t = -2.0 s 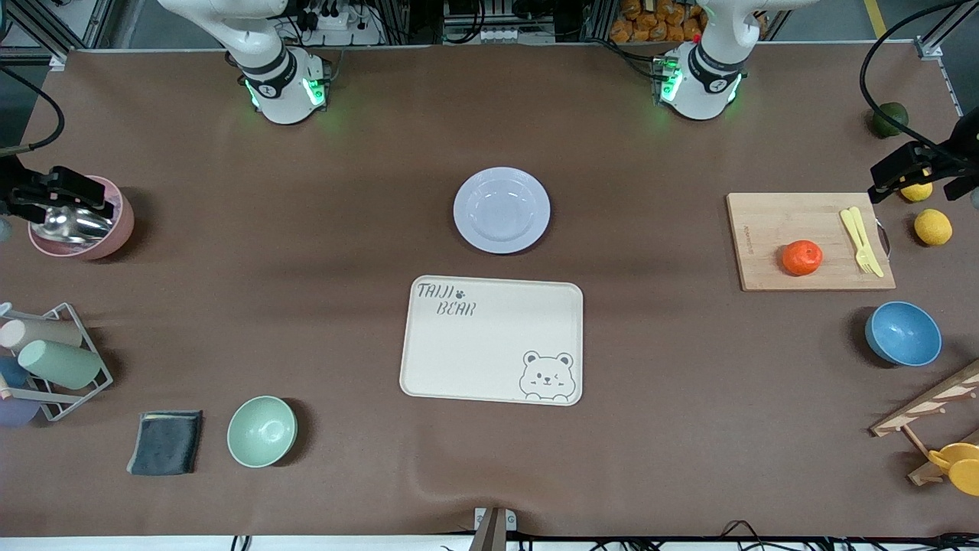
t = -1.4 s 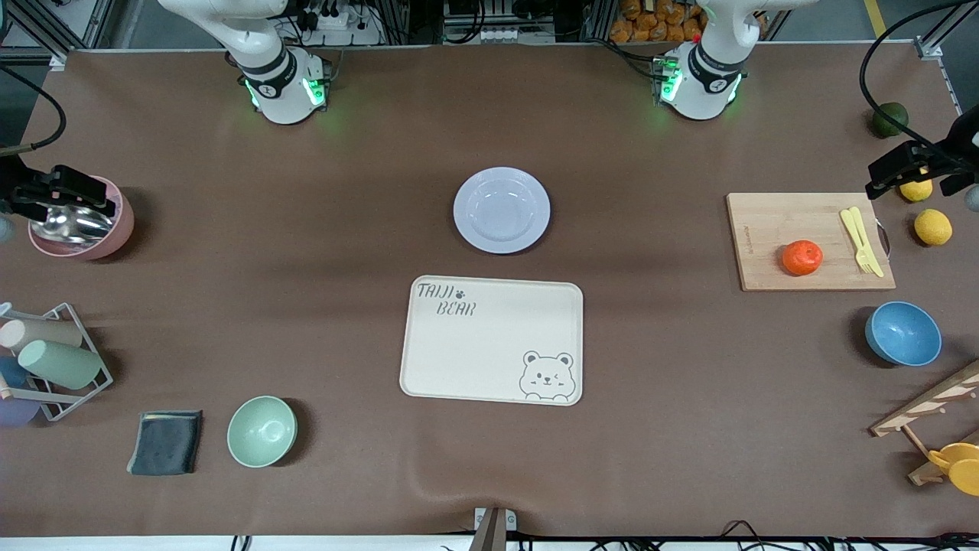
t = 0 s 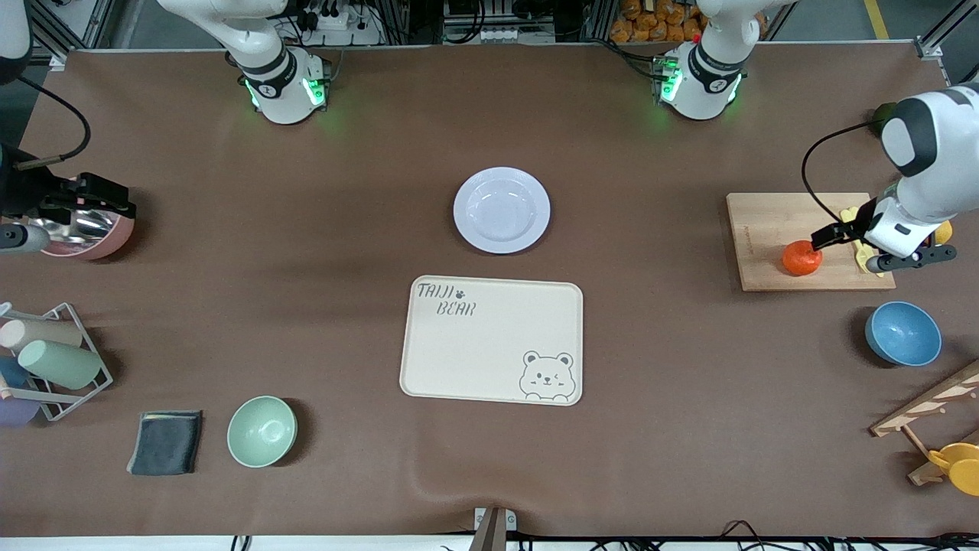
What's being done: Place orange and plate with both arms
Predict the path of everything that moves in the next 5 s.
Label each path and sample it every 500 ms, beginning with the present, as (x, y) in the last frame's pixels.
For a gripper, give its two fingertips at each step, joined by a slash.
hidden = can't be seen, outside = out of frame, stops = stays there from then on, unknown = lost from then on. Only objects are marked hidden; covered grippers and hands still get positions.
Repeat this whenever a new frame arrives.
orange: (802, 257) (802, 257) (801, 257) (801, 258) (800, 259) (796, 266) (735, 278) (629, 251) hidden hidden hidden
robot's left gripper: (817, 247)/(860, 239) (797, 252)/(837, 245) (791, 255)/(829, 248) (786, 259)/(824, 252) (786, 261)/(816, 256) (785, 266)/(814, 264) (718, 278)/(750, 280) (609, 256)/(641, 251) (566, 235)/(596, 226) (531, 217)/(559, 206) (491, 208)/(516, 194)
robot's right gripper: (72, 219)/(132, 212) (109, 227)/(163, 220) (137, 233)/(186, 225) (168, 235)/(211, 228) (196, 235)/(234, 228) (212, 233)/(247, 228) (226, 234)/(258, 229) (242, 237)/(271, 233) (267, 240)/(292, 235) (294, 240)/(313, 235) (320, 238)/(336, 233)

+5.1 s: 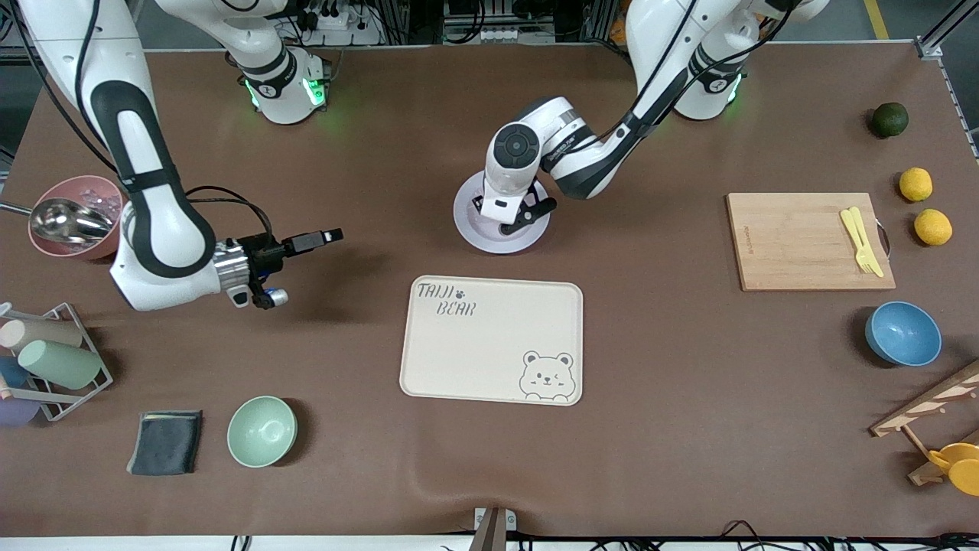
robot's left gripper: (489, 207)/(514, 193) (489, 216)/(515, 201) (486, 230)/(519, 210) (567, 264)/(606, 243) (702, 288)/(751, 270) (811, 253)/(870, 239) (863, 214)/(928, 204) (858, 213)/(923, 204) stops
robot's right gripper: (325, 238)/(341, 232) (351, 239)/(362, 232) (383, 245)/(394, 240) (418, 241)/(431, 233) (432, 235)/(445, 223) (442, 227)/(455, 214) (451, 224)/(462, 214) (456, 223)/(465, 214) (466, 220)/(469, 217) stops

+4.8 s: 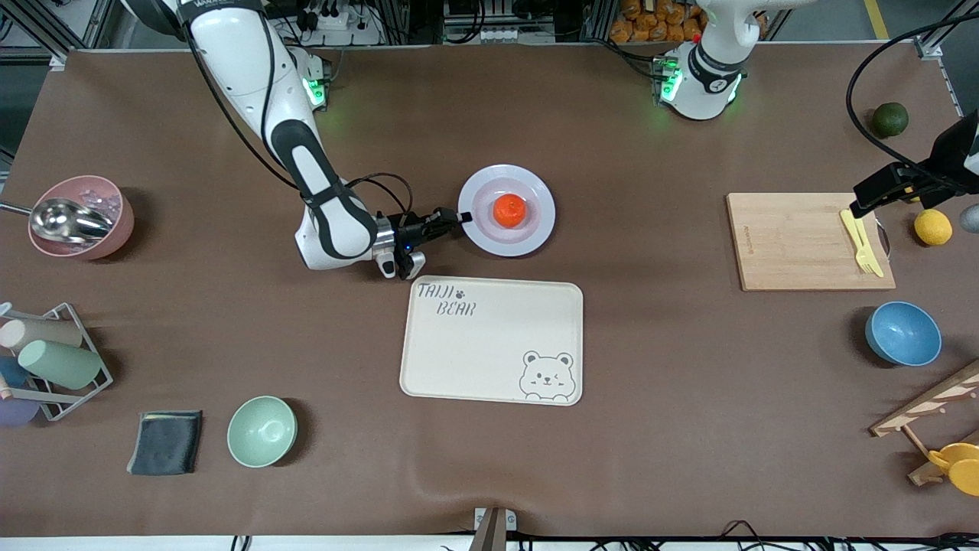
orange: (509, 210) (509, 213) (505, 253) (495, 304) (494, 327) (496, 337) stops
pale lavender plate: (506, 210) (505, 213) (501, 252) (488, 294) (487, 317) (488, 327) stops
robot's left gripper: (857, 213)/(920, 203) (852, 213)/(916, 203) (848, 213)/(912, 204) (844, 214)/(907, 206) stops
robot's right gripper: (472, 216)/(472, 215) (466, 218)/(467, 217) (465, 249)/(466, 249) (444, 289)/(445, 288) (443, 311)/(444, 311) (453, 318)/(453, 318) (446, 322)/(454, 320) (434, 324)/(449, 320) (416, 321)/(437, 321) (391, 312)/(413, 313) (311, 294)/(336, 291)

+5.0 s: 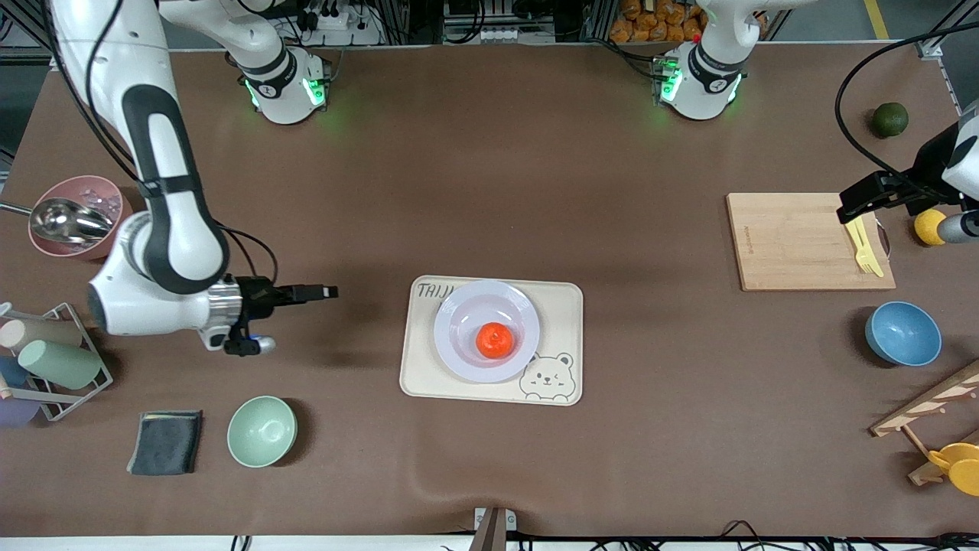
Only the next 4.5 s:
robot's right gripper: (310, 294)/(335, 291) (218, 269)/(258, 263) (147, 230)/(196, 221) (84, 201)/(143, 191) (43, 183)/(109, 179) (25, 161)/(94, 158) (21, 161)/(88, 158) (19, 171)/(87, 169) (43, 218)/(106, 216) (45, 218)/(108, 217)

